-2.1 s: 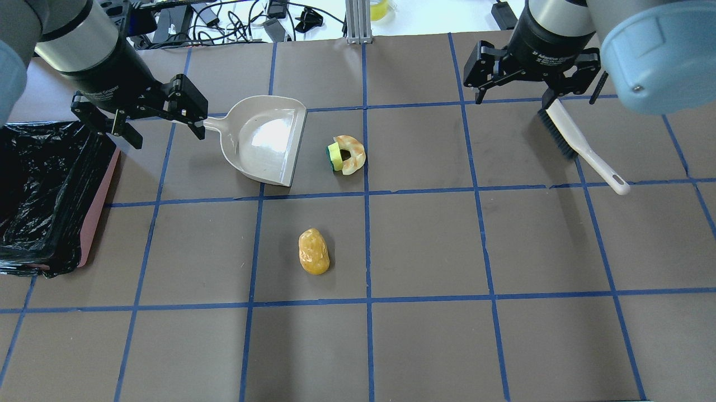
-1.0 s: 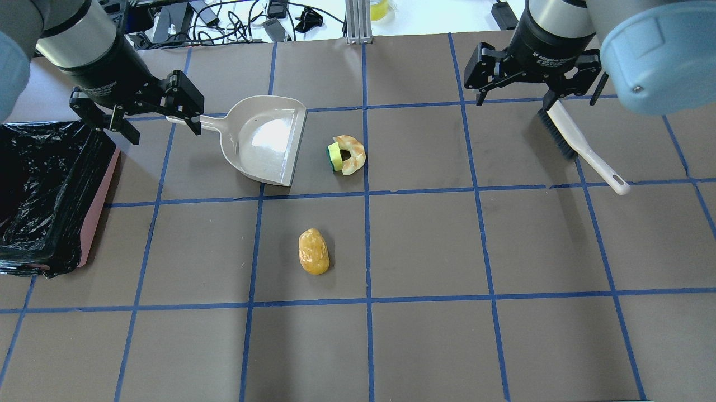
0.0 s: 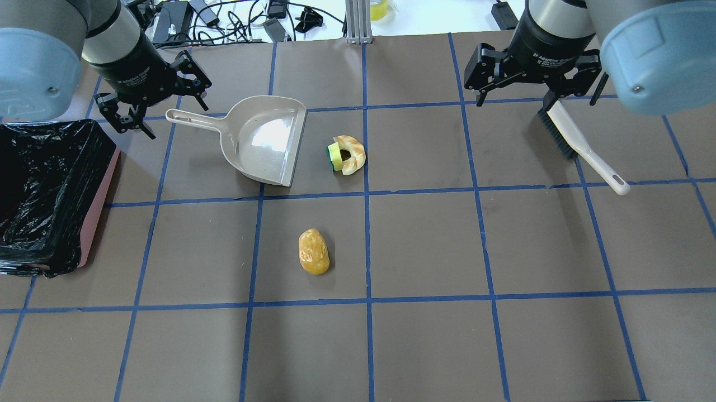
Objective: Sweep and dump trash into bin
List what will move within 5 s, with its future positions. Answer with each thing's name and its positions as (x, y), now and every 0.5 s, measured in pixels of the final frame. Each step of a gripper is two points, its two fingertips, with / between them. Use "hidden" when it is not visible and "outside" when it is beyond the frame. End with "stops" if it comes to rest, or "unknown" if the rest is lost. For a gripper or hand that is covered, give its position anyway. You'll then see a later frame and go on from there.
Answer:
beige dustpan: (255, 137) (255, 137) (255, 137) (255, 137) (255, 137) (255, 137) (259, 134) (265, 129) (269, 127) (265, 147) (271, 138)
white brush with black bristles: (581, 144) (581, 144) (581, 144) (581, 144) (581, 144) (581, 144) (579, 141) (577, 137) (569, 134) (517, 132) (443, 154)
robot's left gripper: (156, 135)/(202, 109) (159, 129)/(187, 89) (181, 116)/(196, 77) (186, 115)/(198, 81) (189, 126)/(198, 93) (191, 136)/(199, 105) (196, 131)/(200, 116) (194, 120)/(196, 108) (211, 125)/(213, 113) (205, 142)/(208, 131) (210, 141)/(210, 129)
robot's right gripper: (481, 101)/(542, 106) (487, 102)/(548, 107) (564, 116)/(623, 121) (604, 143)/(646, 134) (602, 171)/(630, 153) (601, 187)/(628, 168) (600, 190)/(623, 175) (607, 184)/(615, 178) (602, 168)/(612, 164) (531, 171)/(544, 168) (438, 199)/(452, 200)

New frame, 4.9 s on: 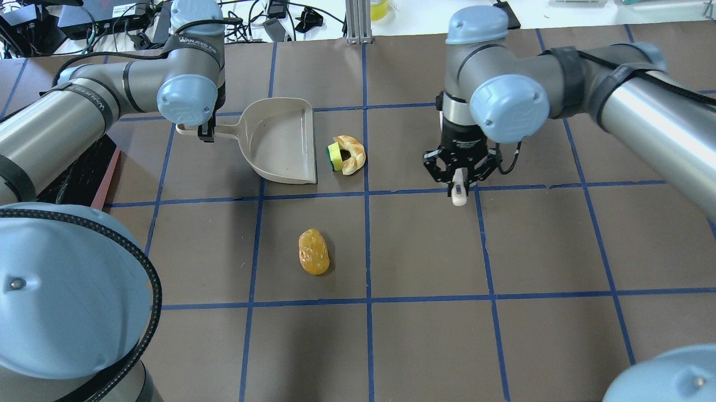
beige dustpan: (270, 138) (280, 134) (281, 134) (280, 134) (276, 133) (253, 147) (243, 188) (246, 226) (249, 240) stops
white brush with black bristles: (452, 152) (393, 168) (355, 159) (331, 150) (360, 155) (375, 189) (362, 242) (340, 272) (328, 267) (309, 249) (300, 230)
yellow-green sponge: (335, 156) (335, 156) (307, 148) (280, 140) (274, 139) (251, 152) (241, 191) (246, 227) (248, 242) (243, 240) (240, 238)
curved croissant: (351, 154) (351, 154) (325, 147) (299, 139) (295, 139) (272, 152) (263, 191) (267, 227) (268, 242) (262, 240) (258, 238)
orange-yellow potato: (313, 251) (313, 251) (313, 251) (313, 251) (313, 251) (313, 251) (313, 251) hidden hidden hidden (276, 243)
robot's left gripper: (208, 142)/(209, 131) (222, 141)/(221, 129) (223, 143)/(223, 131) (223, 142)/(223, 130) (218, 136)/(218, 124) (184, 138)/(187, 125) (174, 188)/(177, 175) (180, 234)/(183, 220) (182, 246)/(184, 232) (181, 242)/(183, 228) (181, 240)/(184, 225)
robot's right gripper: (452, 193)/(466, 193) (385, 213)/(398, 214) (344, 199)/(356, 200) (322, 186)/(333, 188) (356, 193)/(368, 194) (373, 228)/(386, 231) (346, 280)/(360, 285) (315, 316)/(329, 321) (310, 308)/(323, 311) (288, 292)/(301, 293) (291, 275)/(304, 277)

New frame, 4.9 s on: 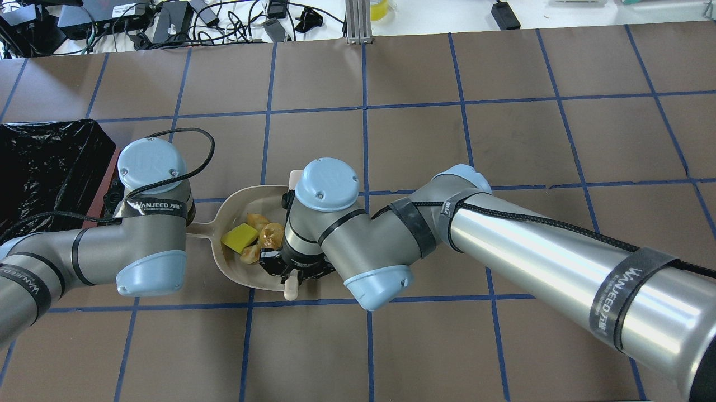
beige dustpan: (249, 237) (253, 236) (255, 236) (255, 236) (255, 235) (254, 232) (254, 232) (254, 232) (257, 219) (239, 179) (175, 143)
white brush with black bristles: (292, 234) (346, 203) (382, 201) (373, 259) (332, 280) (307, 266) (295, 253) (300, 244) (349, 211) (426, 154) (501, 115)
yellow-green sponge: (239, 238) (245, 238) (249, 238) (249, 238) (248, 237) (246, 234) (247, 234) (248, 234) (252, 223) (234, 186) (170, 152)
curved croissant: (257, 238) (265, 238) (270, 238) (270, 238) (268, 237) (265, 234) (264, 232) (266, 232) (271, 220) (255, 181) (194, 145)
orange-yellow potato: (273, 242) (297, 246) (314, 249) (315, 251) (307, 249) (280, 242) (250, 229) (237, 222) (239, 209) (217, 169) (150, 133)
robot's left gripper: (181, 240)/(183, 225) (184, 240)/(186, 225) (188, 239)/(190, 225) (188, 239)/(190, 225) (188, 239)/(190, 224) (187, 236)/(190, 221) (187, 235)/(189, 221) (187, 235)/(190, 220) (191, 228)/(193, 213) (179, 190)/(182, 176) (96, 145)/(99, 130)
robot's right gripper: (286, 279)/(299, 280) (338, 248)/(351, 249) (388, 239)/(402, 240) (354, 298)/(368, 302) (304, 318)/(318, 323) (279, 303)/(293, 306) (264, 293)/(277, 296) (291, 286)/(304, 288) (335, 260)/(349, 262) (426, 195)/(440, 196) (522, 150)/(536, 149)

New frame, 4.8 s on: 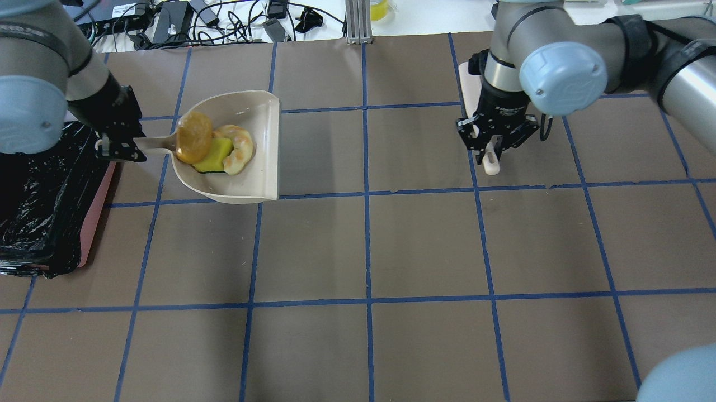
beige dustpan: (218, 146) (117, 139) (31, 138) (2, 148) (0, 152) (1, 147) (3, 130) (5, 120) (9, 105) (31, 96) (91, 80)
white brush with black bristles: (477, 116) (534, 113) (573, 114) (575, 124) (578, 134) (582, 137) stops
yellow-green sponge: (213, 155) (114, 148) (46, 143) hidden hidden hidden (17, 196) (29, 200) stops
curved croissant: (236, 148) (138, 141) (47, 140) (3, 148) (0, 153) (10, 165) (44, 186) (53, 199) stops
orange-yellow potato: (194, 136) (91, 129) (20, 124) hidden hidden hidden hidden (44, 228) stops
robot's left gripper: (141, 161)/(143, 146) (34, 140)/(39, 124) outside outside outside outside outside outside outside outside (14, 49)/(21, 34)
robot's right gripper: (481, 161)/(495, 161) (563, 148)/(577, 148) (583, 155)/(596, 154) (583, 166)/(596, 166) (586, 174)/(598, 174) (594, 173)/(619, 171) (605, 153)/(653, 148) (638, 131)/(695, 124) (611, 93)/(676, 91) (512, 86)/(577, 91) (468, 84)/(528, 84)

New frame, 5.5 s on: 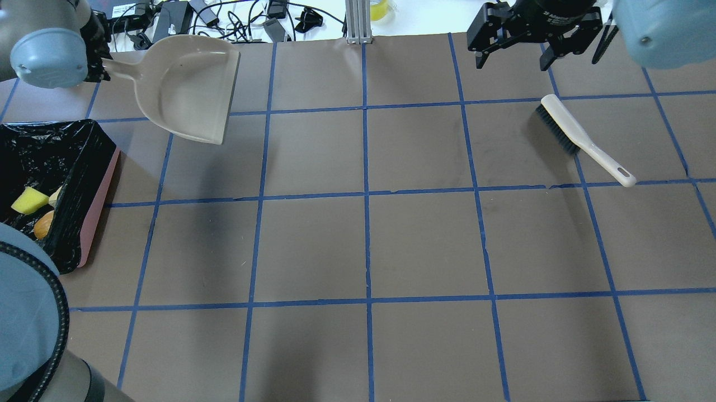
beige dustpan: (179, 86) (207, 100) (236, 114) (246, 124) (247, 133) stops
robot's left gripper: (107, 80)/(111, 66) (166, 106)/(168, 94) (180, 120)/(183, 109) (188, 132)/(190, 121) (189, 139)/(192, 128) (190, 138)/(192, 127) (187, 136)/(190, 124) (186, 134)/(190, 114) (161, 106)/(177, 89) (139, 91)/(180, 70) (150, 115)/(196, 94)
robot's right gripper: (481, 64)/(540, 66) (496, 70)/(555, 71) (502, 77)/(560, 72) (498, 74)/(556, 69) (496, 67)/(554, 67) (496, 70)/(554, 71) (495, 73)/(553, 74) stops

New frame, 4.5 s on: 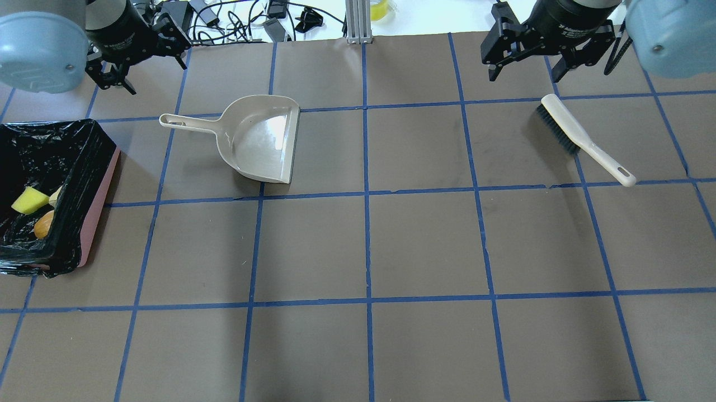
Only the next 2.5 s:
robot's left gripper: (139, 91)/(181, 70) (150, 116)/(196, 94) (158, 132)/(211, 122) (161, 136)/(215, 130) (154, 140)/(208, 132) (138, 145)/(195, 139)

